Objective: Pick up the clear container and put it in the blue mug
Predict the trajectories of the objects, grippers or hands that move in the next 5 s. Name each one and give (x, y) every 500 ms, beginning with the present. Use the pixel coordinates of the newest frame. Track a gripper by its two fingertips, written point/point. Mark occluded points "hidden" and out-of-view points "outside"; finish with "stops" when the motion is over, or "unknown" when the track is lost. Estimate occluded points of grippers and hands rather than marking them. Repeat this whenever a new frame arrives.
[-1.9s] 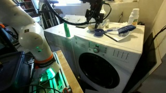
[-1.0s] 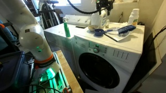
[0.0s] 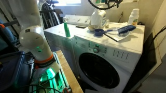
gripper: (118, 8)/(109, 8) (116, 10)/(108, 10) (113, 13)/(106, 12) (113, 12)/(106, 12) (111, 15)/(105, 16) stops

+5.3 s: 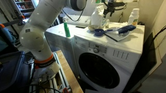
small clear container: (107, 24) (107, 24) (107, 24) (107, 24) (107, 23) (107, 18) (106, 14) (106, 15) (105, 15) (104, 16) (100, 21)
gripper: (110, 17)/(105, 18) (110, 18)/(105, 20) (109, 20)/(105, 22) (108, 22)/(105, 23) (108, 23)/(106, 24) (109, 16)/(107, 17) (107, 9)/(104, 10) (108, 14)/(104, 14) (108, 14)/(104, 14) (106, 15)/(102, 15) (103, 20)/(99, 18)

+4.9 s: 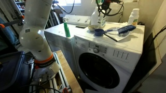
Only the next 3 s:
small clear container: (101, 19) (98, 25) (98, 26) (99, 25) (98, 26) (97, 28) (97, 29)
gripper: (103, 18)/(99, 17) (102, 24)/(97, 23) (101, 28)/(96, 27) (103, 26)/(98, 25) (100, 25)/(96, 25) (99, 28)/(95, 27) (102, 26)/(94, 25)

